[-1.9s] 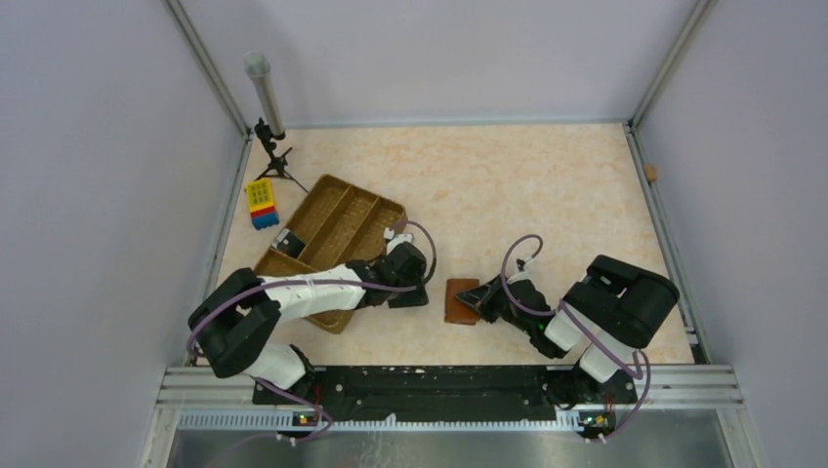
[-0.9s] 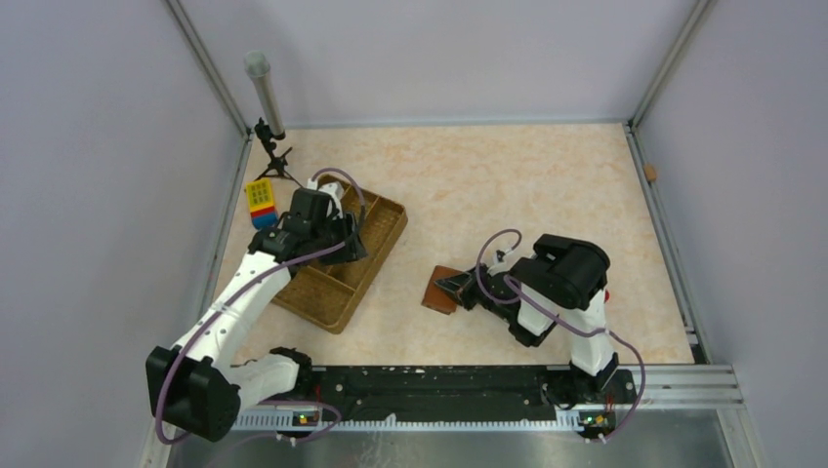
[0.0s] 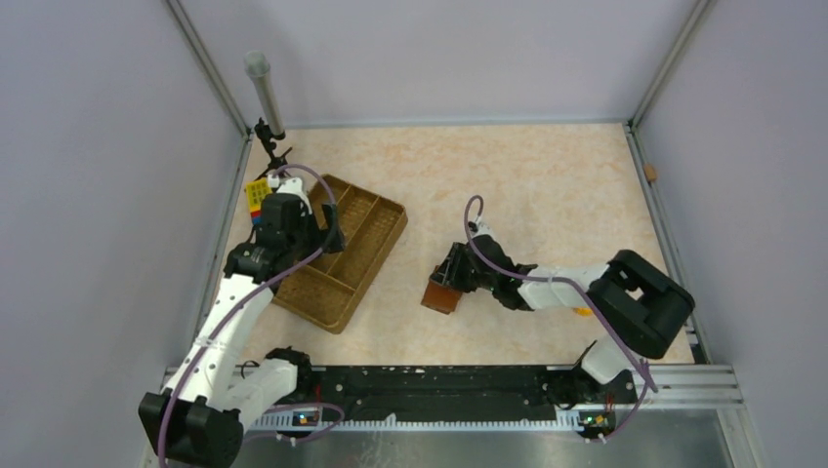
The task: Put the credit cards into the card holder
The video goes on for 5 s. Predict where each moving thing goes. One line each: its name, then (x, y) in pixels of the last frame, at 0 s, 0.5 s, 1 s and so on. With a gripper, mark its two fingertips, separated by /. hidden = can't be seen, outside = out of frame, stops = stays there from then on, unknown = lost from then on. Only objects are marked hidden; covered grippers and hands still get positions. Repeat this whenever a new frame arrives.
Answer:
robot's left gripper: (305, 245)/(341, 237) (289, 246)/(327, 236) (304, 247)/(340, 243) (310, 247)/(346, 244) (310, 247)/(346, 244) (319, 248)/(353, 247) (392, 276)/(420, 276) (421, 287)/(442, 287) (432, 301)/(450, 304) (403, 278)/(422, 273) (417, 272)/(433, 267)
robot's right gripper: (431, 277)/(439, 279) (478, 253)/(505, 256) (481, 273)/(497, 272) (452, 284)/(457, 283) (448, 286)/(450, 286) (447, 287)/(454, 285) (451, 288)/(463, 289) (449, 284)/(460, 286) (455, 270)/(474, 271) (446, 253)/(455, 251) (448, 273)/(457, 269)

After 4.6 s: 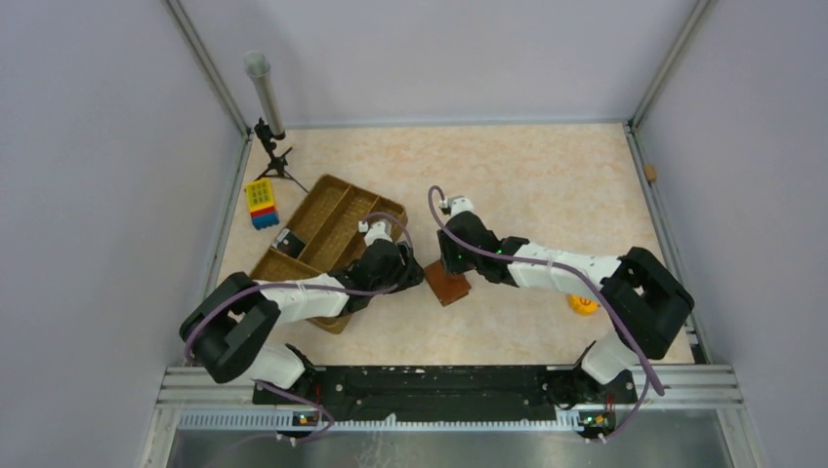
robot's left gripper: (406, 278)/(424, 272) (418, 271)/(435, 265) (421, 269)/(437, 264) (421, 269)/(437, 264) (422, 270)/(438, 265) (413, 280)/(432, 275) (420, 284)/(433, 280) stops
robot's right gripper: (442, 261)/(452, 258) (447, 272)/(456, 269) (446, 274)/(454, 270) (451, 272)/(452, 271) (453, 273)/(453, 273) (450, 272)/(450, 272) (449, 273)/(449, 273) (447, 272)/(447, 272) (448, 275)/(448, 274) (450, 277)/(451, 277) (448, 279)/(458, 276)

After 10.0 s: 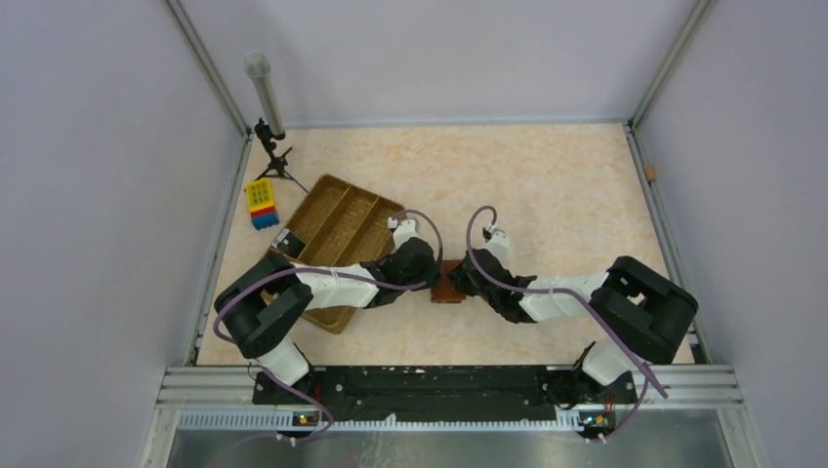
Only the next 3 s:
robot's left gripper: (430, 275)/(438, 273) (430, 275)/(438, 273) (428, 275)/(437, 273) (402, 264)/(419, 262) (376, 249)/(394, 246) (354, 249)/(382, 244) (322, 249)/(355, 238)
robot's right gripper: (451, 275)/(451, 275) (451, 274)/(451, 274) (450, 273)/(450, 273) (447, 272)/(447, 272) (443, 272)/(443, 272) (438, 268)/(438, 268) (434, 245)/(455, 244)

